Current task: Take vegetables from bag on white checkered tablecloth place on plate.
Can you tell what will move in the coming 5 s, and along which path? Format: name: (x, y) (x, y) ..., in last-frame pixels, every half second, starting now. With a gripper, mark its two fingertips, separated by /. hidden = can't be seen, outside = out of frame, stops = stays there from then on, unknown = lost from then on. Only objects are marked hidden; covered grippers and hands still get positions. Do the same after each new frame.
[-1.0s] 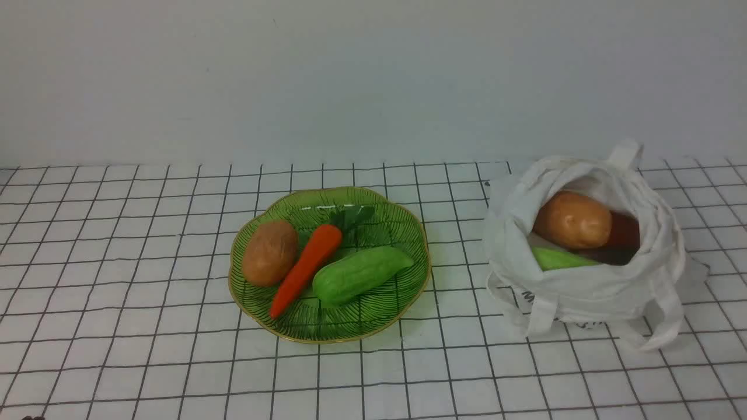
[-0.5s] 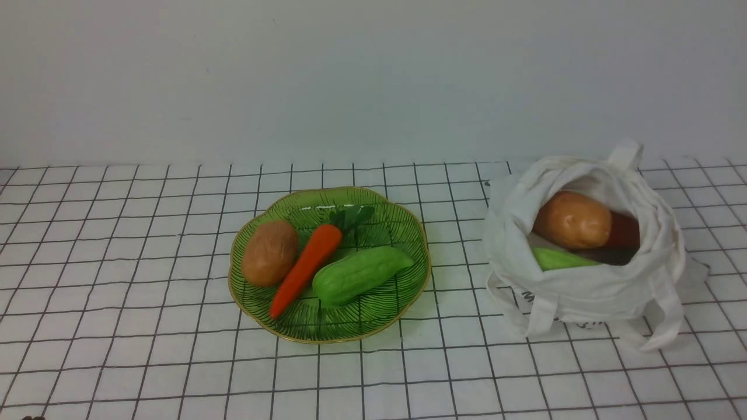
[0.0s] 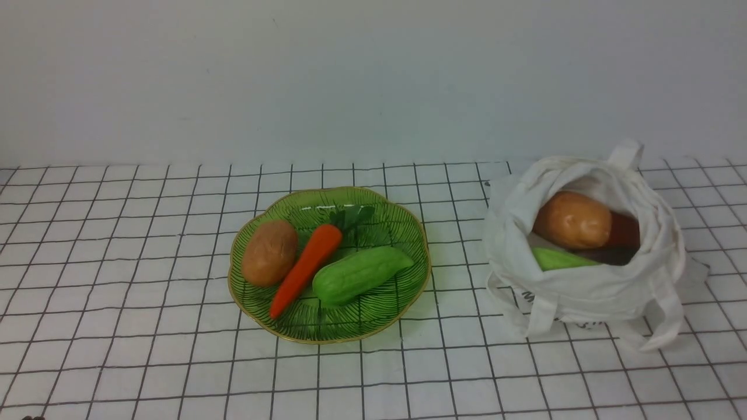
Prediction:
brown potato: (573, 220) (573, 220) (573, 220) (573, 220) (573, 220) (571, 217) (589, 213) (445, 198) (324, 279) (324, 307) (329, 310)
robot's right gripper: outside outside outside (608, 207)/(609, 206) (563, 210)/(604, 203) (558, 229)/(599, 224) (586, 224)/(632, 220) (477, 197)/(519, 183) (327, 295)/(363, 273) (322, 308)/(356, 279) (370, 221)/(402, 196)

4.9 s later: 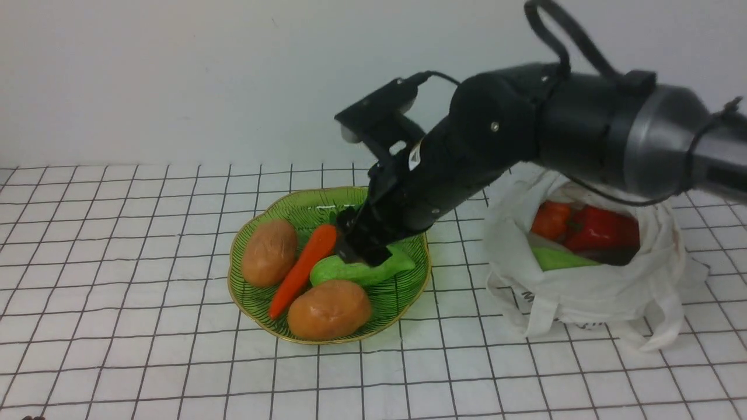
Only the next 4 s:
robot's right gripper: (339, 257)/(376, 225) outside outside outside outside outside outside stops

